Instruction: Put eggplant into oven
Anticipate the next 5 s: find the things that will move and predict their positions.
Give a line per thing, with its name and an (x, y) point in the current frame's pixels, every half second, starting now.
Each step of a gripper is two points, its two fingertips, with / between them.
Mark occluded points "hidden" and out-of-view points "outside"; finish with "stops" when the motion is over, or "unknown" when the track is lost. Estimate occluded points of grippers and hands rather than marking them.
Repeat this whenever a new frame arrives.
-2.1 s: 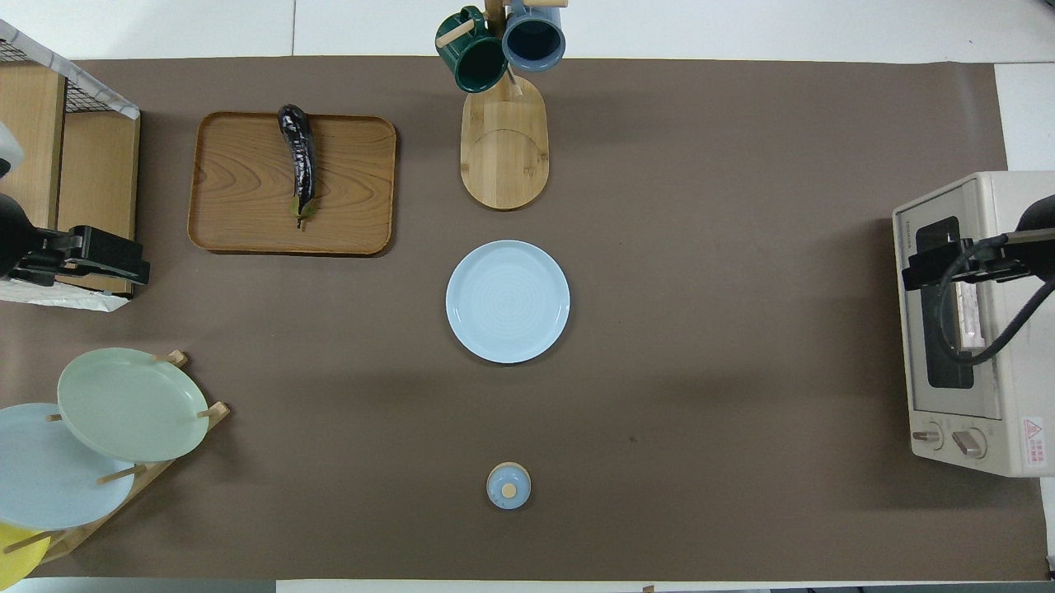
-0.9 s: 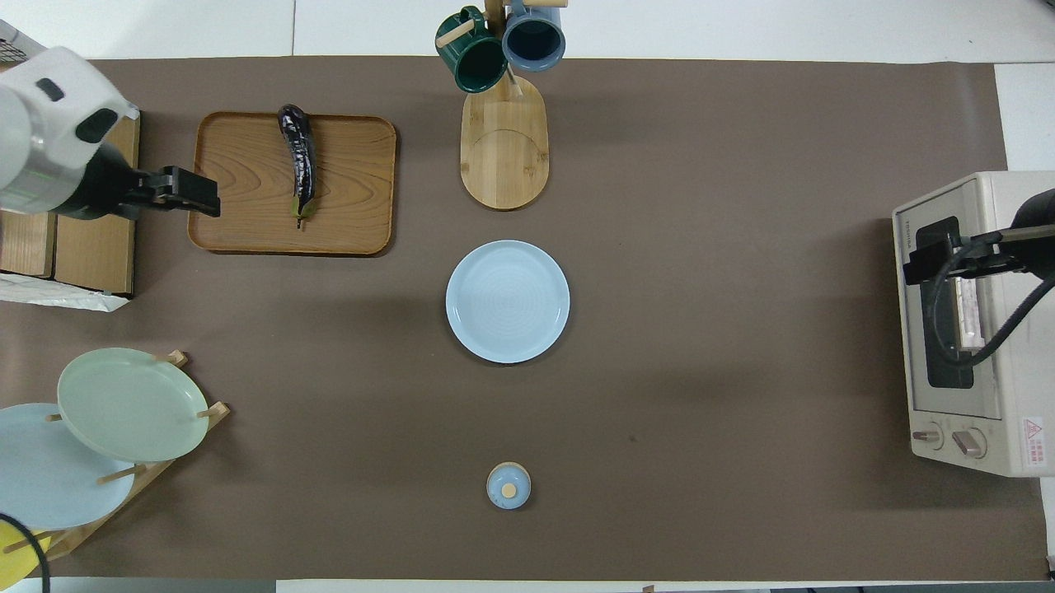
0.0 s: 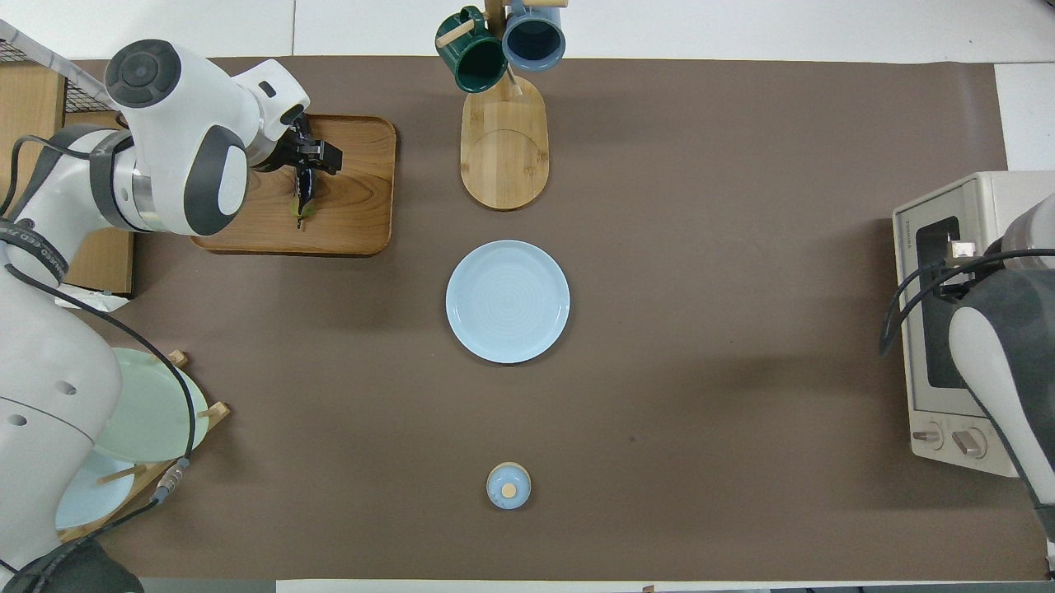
dark purple eggplant: (300, 161) (300, 161) (300, 161) (324, 176) (414, 244) (505, 309) stops
toaster oven door: (946, 300) (946, 300) (943, 300) (898, 303) (873, 306) (859, 309) stops
robot's left gripper: (329, 166)/(273, 163) (332, 173)/(279, 171) (314, 174)/(297, 173) (310, 177)/(291, 177) (439, 254)/(417, 256) (528, 328)/(508, 329) (526, 325)/(507, 327) (524, 323)/(506, 324) (456, 256)/(392, 265) (289, 233)/(212, 237) (240, 269)/(159, 270)
robot's right gripper: (974, 296)/(974, 296) (982, 291)/(981, 291) (956, 292)/(955, 292) (870, 293)/(870, 293) (826, 294)/(825, 294) (792, 299)/(792, 299) (769, 294)/(768, 294) (705, 287)/(705, 287) (728, 277)/(700, 280) (629, 263)/(560, 271) (477, 309)/(416, 317)

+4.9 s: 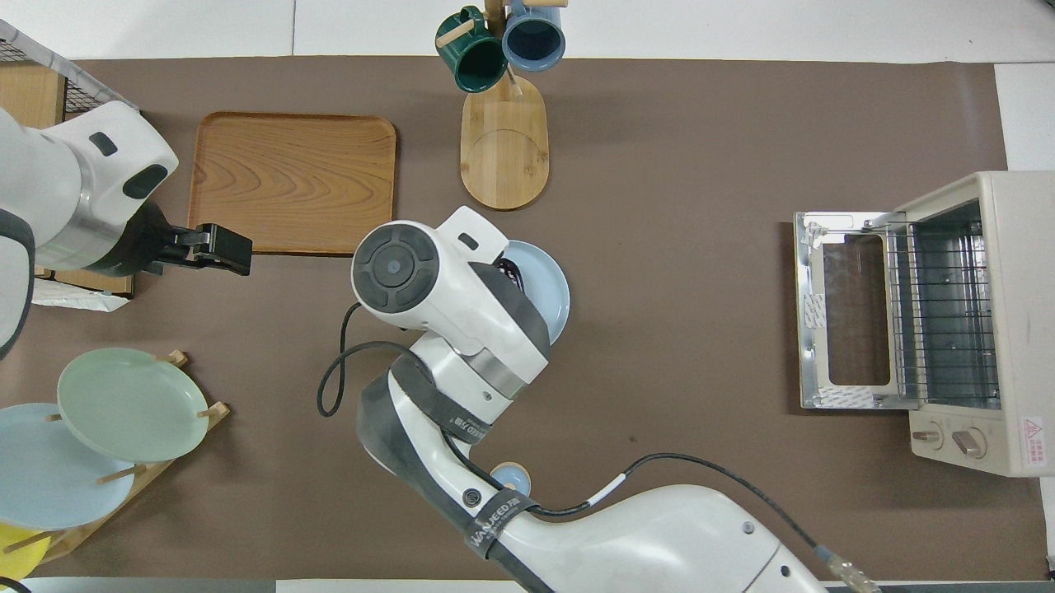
dark purple eggplant: (511, 313) (511, 313) (511, 313) (511, 313) (530, 299) (581, 275) (743, 209) hidden hidden hidden hidden
light blue plate: (508, 301) (508, 301) (508, 301) (507, 301) (522, 289) (563, 268) (727, 220) hidden (928, 288) (943, 293) (942, 303)
robot's left gripper: (239, 262)/(158, 263) (227, 284)/(142, 284) (212, 280)/(125, 282) (212, 276)/(125, 278) (212, 276)/(125, 278) (212, 276)/(125, 278) (211, 276)/(124, 278) (196, 275)/(109, 276) (192, 274)/(105, 275) (183, 273)/(96, 275) (180, 272)/(93, 275)
robot's right gripper: (492, 296)/(429, 303) (477, 303)/(424, 315) (463, 299)/(431, 306) (455, 304)/(439, 308) (449, 305)/(448, 305) (501, 276)/(500, 276) (654, 236)/(653, 236) (789, 281)/(787, 281) (873, 301)/(872, 301) (899, 309)/(897, 309) (894, 316)/(890, 317)

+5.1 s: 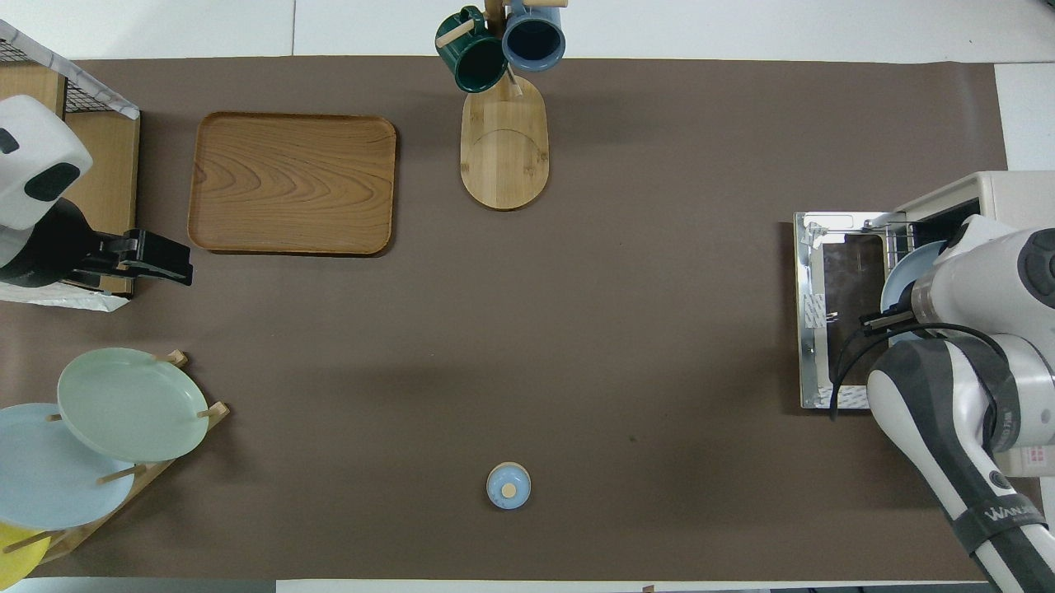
dark purple eggplant: hidden (928, 313) hidden (945, 315) (945, 315) (945, 315) (951, 314) (963, 313) hidden hidden hidden
toaster oven door: (854, 310) (854, 310) (854, 310) (854, 310) (854, 310) (854, 310) (857, 309) (864, 308) hidden (946, 300) (946, 300)
robot's right gripper: (896, 316)/(885, 319) (896, 317)/(881, 320) (802, 291)/(801, 291) (764, 296)/(764, 296) (774, 305)/(774, 305) (783, 309)/(782, 309) (790, 308)/(790, 308) (827, 291)/(827, 292) (915, 284)/(914, 284) (950, 282)/(949, 282) (955, 284)/(950, 286)

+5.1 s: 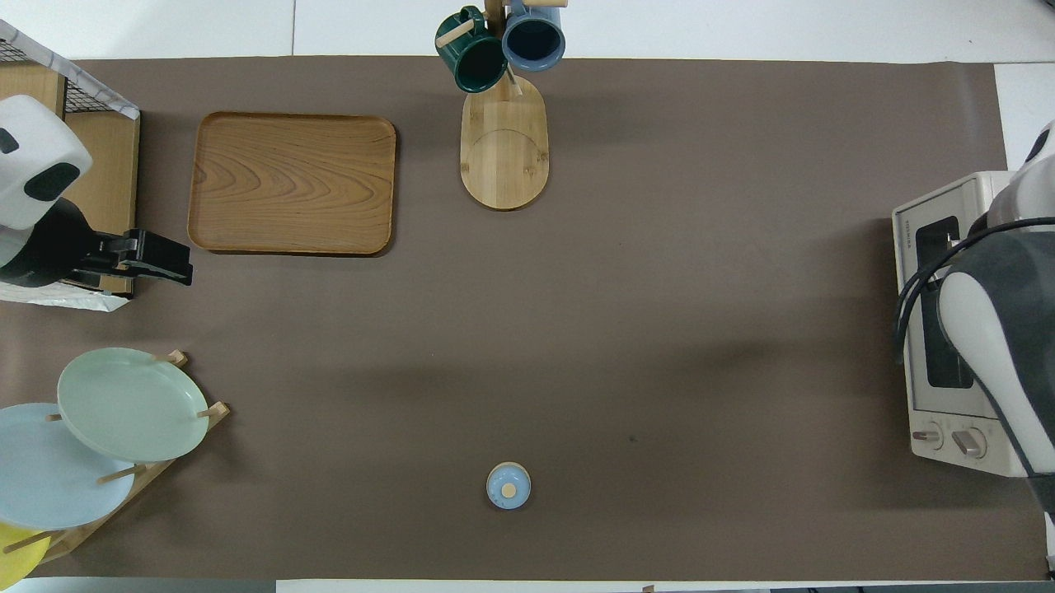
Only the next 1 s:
robot's right gripper: (957, 281)/(949, 283) (1036, 241)/(961, 257) (1036, 253)/(948, 275)

